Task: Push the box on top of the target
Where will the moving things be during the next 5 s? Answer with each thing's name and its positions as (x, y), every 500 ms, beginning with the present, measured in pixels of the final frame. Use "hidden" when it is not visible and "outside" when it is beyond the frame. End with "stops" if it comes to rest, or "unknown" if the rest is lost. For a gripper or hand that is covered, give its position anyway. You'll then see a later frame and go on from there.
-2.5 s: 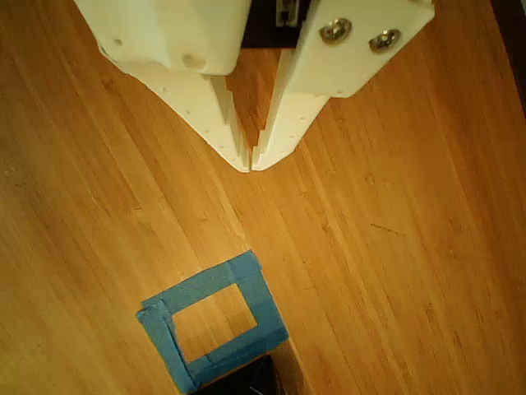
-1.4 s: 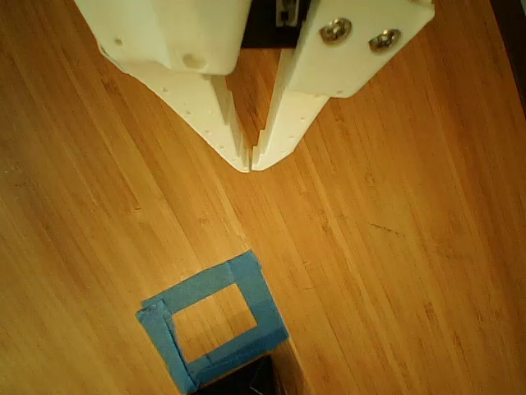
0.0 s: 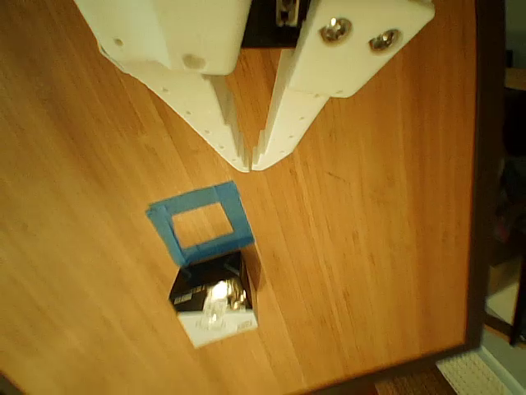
black and white box: (214, 299) (177, 254) (155, 203) (162, 163) (198, 128) (204, 108) (210, 89) (238, 76) (245, 80) (243, 89) (252, 86)

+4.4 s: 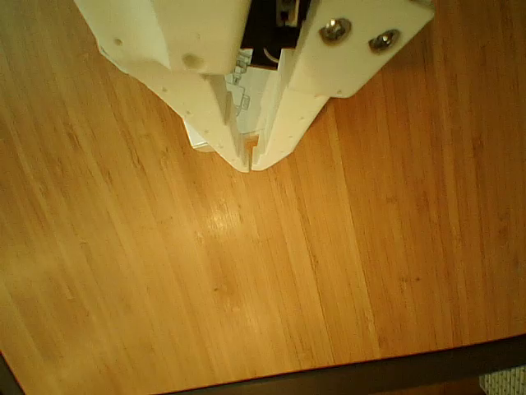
black and white box: (243, 89) (247, 88) (262, 79) (235, 65) (213, 56) (208, 65) (203, 73) (202, 79) (228, 80) (255, 83) (260, 91)

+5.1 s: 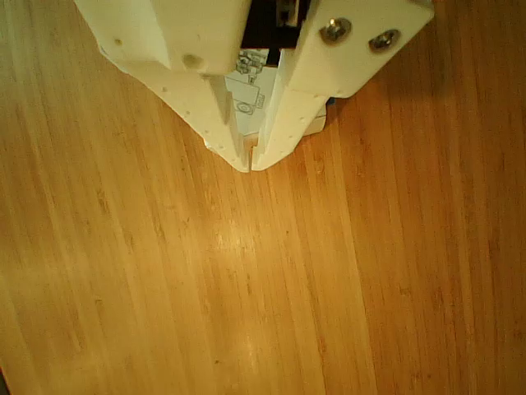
black and white box: (260, 92) (256, 89) (252, 84) (249, 77) (239, 80) (202, 127) (164, 173) (205, 196) (229, 211) (233, 226) (242, 234)

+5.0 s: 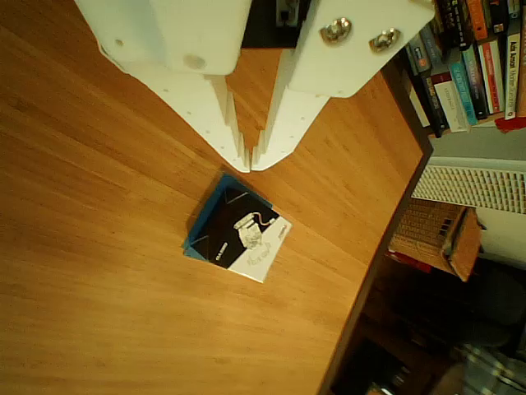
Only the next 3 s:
black and white box: (242, 234) (262, 253) (292, 293) (302, 329) stops

